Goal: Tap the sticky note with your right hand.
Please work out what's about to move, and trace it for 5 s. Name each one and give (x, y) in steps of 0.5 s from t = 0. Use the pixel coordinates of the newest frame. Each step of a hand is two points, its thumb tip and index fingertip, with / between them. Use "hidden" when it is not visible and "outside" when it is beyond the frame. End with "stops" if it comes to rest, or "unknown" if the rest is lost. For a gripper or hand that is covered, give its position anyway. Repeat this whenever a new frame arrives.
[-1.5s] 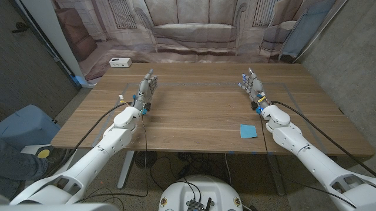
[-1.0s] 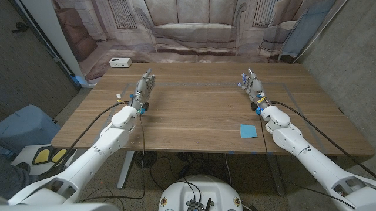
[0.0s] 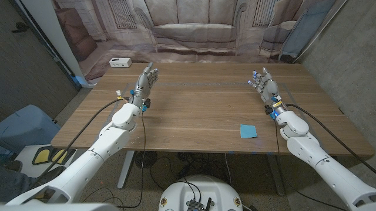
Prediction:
right robot hand: (264, 68)/(254, 72) (266, 70)/(256, 74) (268, 72)/(258, 77) (270, 76)/(260, 80) (272, 81)/(261, 84) (275, 87)/(263, 89) (276, 93)/(264, 94) (273, 100)/(264, 99) (271, 106)/(264, 104) (265, 112)/(263, 106) (257, 117)/(261, 106)

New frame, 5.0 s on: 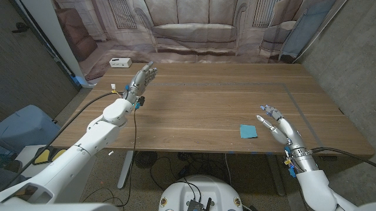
right robot hand: (257, 117)/(261, 106) (251, 120)/(257, 107) (246, 123)/(254, 107) (241, 125)/(251, 108) (239, 125)/(249, 112) (238, 126)/(246, 115) (237, 126)/(243, 118) (236, 128)/(242, 120) (235, 129)/(240, 122) stops

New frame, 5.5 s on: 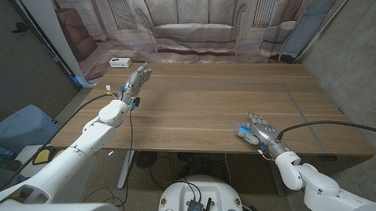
right robot hand: (235, 131)/(239, 125) (236, 131)/(240, 126) (238, 132)/(243, 126) (240, 132)/(245, 126) (243, 131)/(248, 127) (243, 131)/(250, 127) (244, 131)/(252, 127) (246, 131)/(253, 127) (248, 131)/(255, 128) (250, 131)/(256, 127) (250, 129)/(257, 122)

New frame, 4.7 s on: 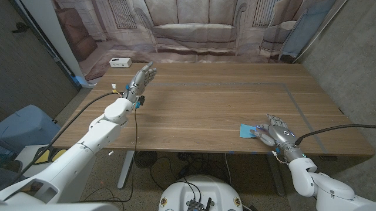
right robot hand: (250, 130)/(257, 127) (250, 128)/(258, 119) (249, 126)/(259, 111) (248, 122)/(259, 107) (247, 116)/(257, 102) (243, 108)/(254, 96) (240, 101)/(250, 90) (243, 94)/(249, 87) (247, 87)/(249, 83) (251, 80)/(249, 79) (253, 74)/(249, 76)

